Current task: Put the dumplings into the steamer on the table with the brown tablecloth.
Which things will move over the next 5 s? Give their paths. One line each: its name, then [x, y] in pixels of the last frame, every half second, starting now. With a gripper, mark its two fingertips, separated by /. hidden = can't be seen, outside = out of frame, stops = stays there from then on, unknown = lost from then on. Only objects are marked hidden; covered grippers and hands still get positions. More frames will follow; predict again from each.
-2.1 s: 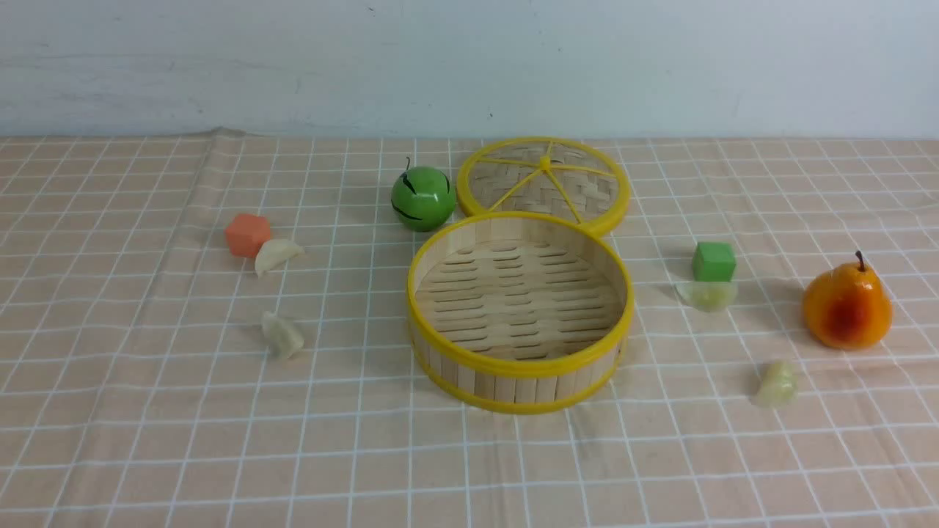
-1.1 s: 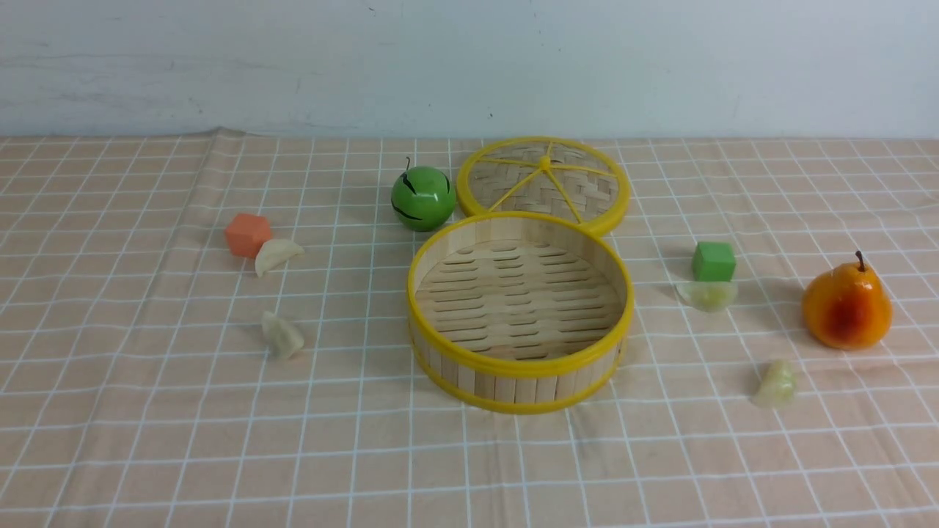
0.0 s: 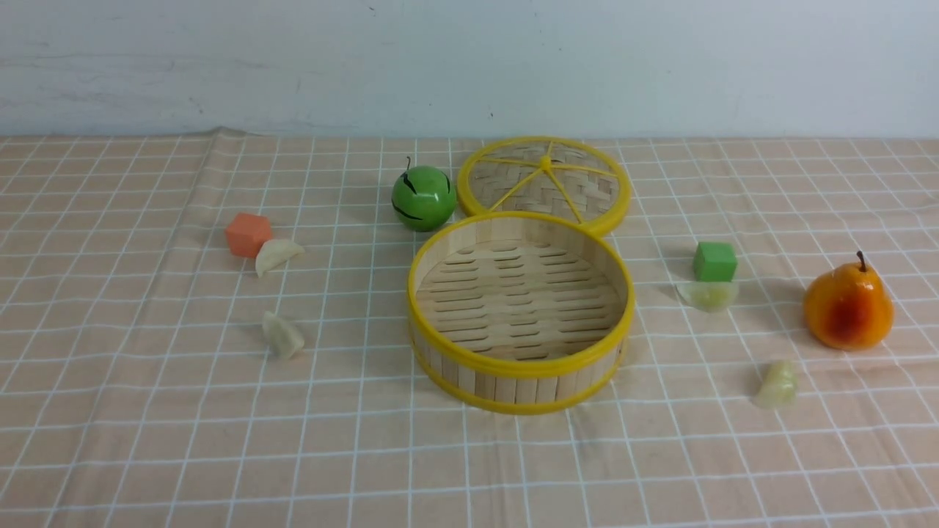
white dumpling: [276, 255] [276, 255] [276, 255] [276, 255] [276, 255] [276, 255] [278, 257] [375, 220] [457, 232] [481, 280] [481, 280]
robot's left gripper: outside outside [83, 190]/[83, 190] [205, 261]/[205, 261] [264, 228]/[264, 228] [245, 254]/[283, 255] [269, 254]/[291, 254] [337, 224]/[355, 221] [473, 282]/[492, 281] [419, 235]/[472, 238] [271, 315]/[304, 310]
robot's right gripper: outside outside [936, 347]/[937, 347] [768, 421]/[769, 421] [731, 435]/[732, 435] [728, 430]/[729, 429] [724, 425]/[726, 425] [722, 425]/[725, 425] [714, 425]/[718, 424] stops

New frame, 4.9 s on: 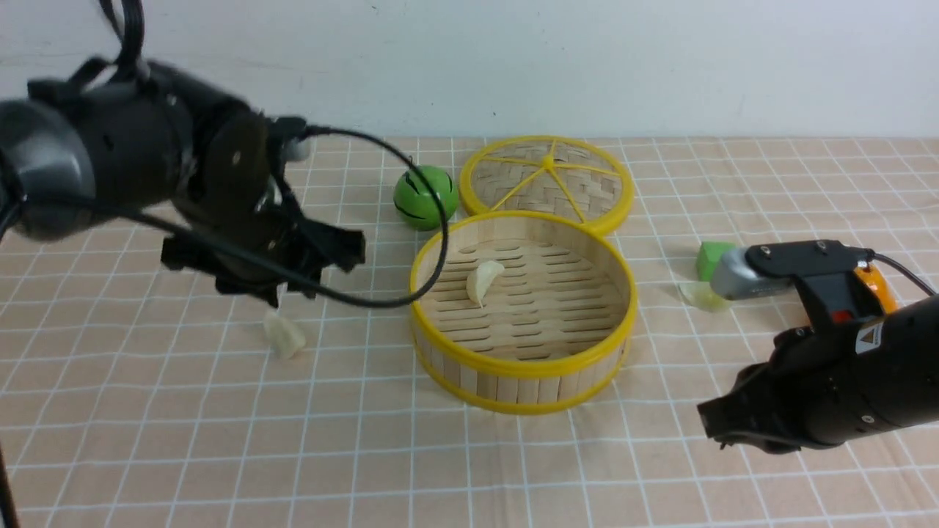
white dumpling: [282, 336] [282, 336] hidden hidden [480, 336] [465, 332] stops
robot's left gripper: [282, 283]/[318, 282] [274, 326]/[324, 316] [300, 315]/[325, 312] [461, 281]/[482, 281] [453, 289]/[497, 290] [256, 148]/[260, 149] outside [26, 448]/[26, 448] [25, 436]/[25, 436] stops
robot's right gripper: [709, 427]/[715, 426] [703, 424]/[709, 423] [702, 422]/[709, 421] [695, 433]/[702, 432] [691, 433]/[699, 432] [740, 275]/[754, 274] [685, 277]/[728, 270] [699, 306]/[714, 302] [715, 262]/[716, 262] [678, 273]/[717, 261] [692, 272]/[697, 271]

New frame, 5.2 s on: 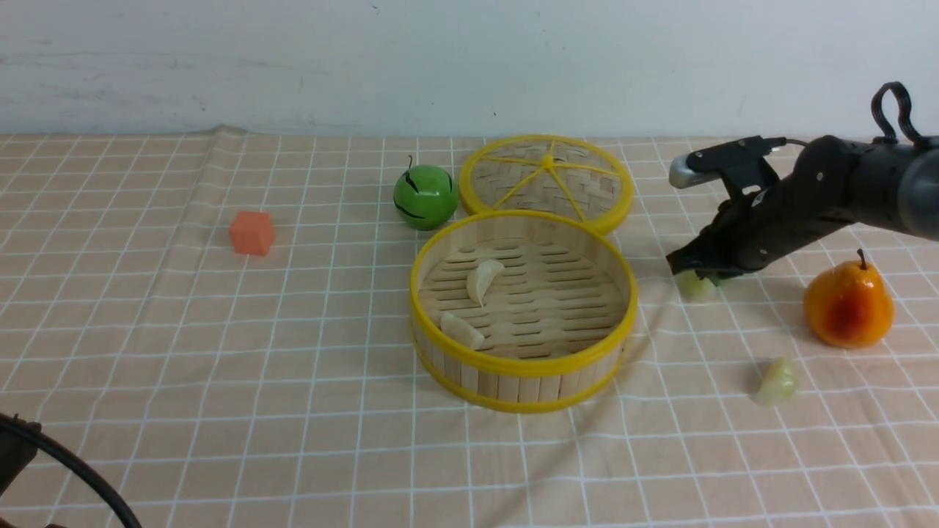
pale green dumpling: [694, 285] hidden hidden hidden hidden hidden [527, 273] hidden hidden hidden hidden
pale green dumpling: [778, 384] [778, 384] [778, 384] [778, 384] [777, 385] [776, 386] [775, 387] hidden hidden [506, 327] [506, 328]
robot's left gripper: [26, 433]/[27, 433] [26, 433]/[28, 434] [27, 432]/[30, 432] [37, 422]/[40, 423] [44, 430]/[48, 431] [58, 418]/[63, 419] stops
robot's right gripper: [695, 271]/[696, 271] [674, 296]/[704, 289] [664, 221]/[692, 219] [523, 288]/[547, 278] [588, 161]/[638, 153] [748, 363]/[803, 367] [747, 380]/[777, 383] [615, 280]/[637, 277] [490, 306]/[508, 290] [535, 259]/[568, 232] [866, 329]/[866, 329]

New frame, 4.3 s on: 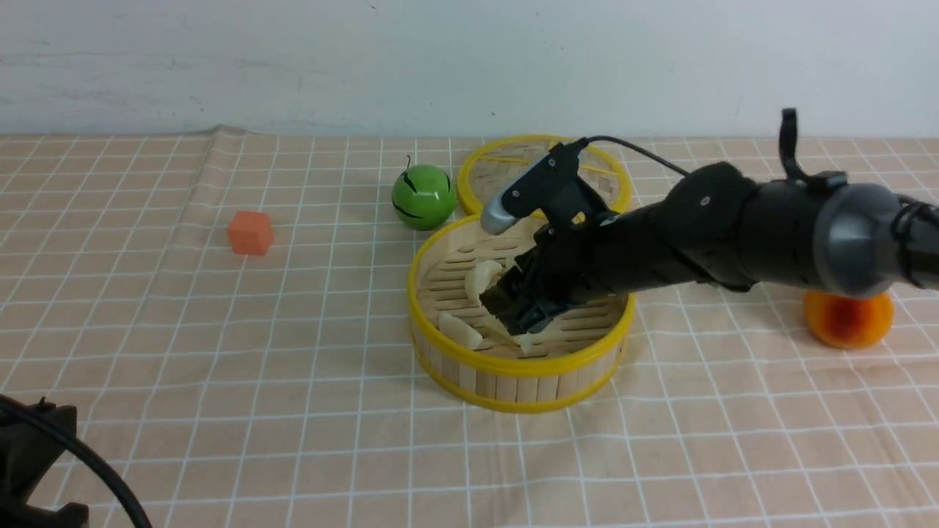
robot's left gripper: [56, 417]/[68, 420] [54, 416]/[69, 420] [52, 416]/[70, 420] [51, 417]/[69, 421] [47, 420]/[67, 424] [45, 420]/[68, 425] [55, 443]/[80, 449] outside outside outside outside
robot's right gripper: [486, 303]/[521, 270] [769, 292]/[774, 289] [889, 408]/[890, 408] [935, 423]/[936, 422] outside outside outside outside stops

